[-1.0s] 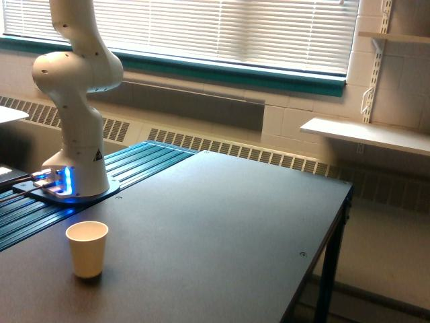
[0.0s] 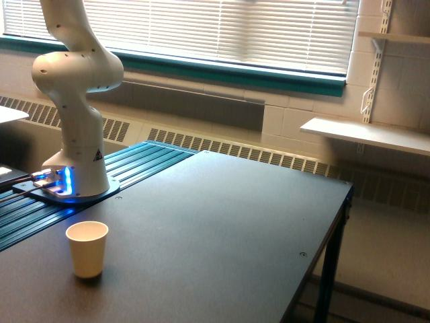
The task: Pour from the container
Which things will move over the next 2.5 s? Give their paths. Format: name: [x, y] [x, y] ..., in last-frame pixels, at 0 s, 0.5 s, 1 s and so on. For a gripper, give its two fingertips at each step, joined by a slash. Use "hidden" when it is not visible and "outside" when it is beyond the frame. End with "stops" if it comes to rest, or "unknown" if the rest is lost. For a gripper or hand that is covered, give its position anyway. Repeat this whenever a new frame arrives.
clear plastic container: hidden hidden hidden [71, 126] [58, 146] [44, 167]
small pink pieces: hidden hidden hidden [59, 132] [54, 156] [48, 181]
robot gripper: outside outside outside [61, 124]/[79, 120] [48, 146]/[66, 141] [34, 168]/[53, 162]

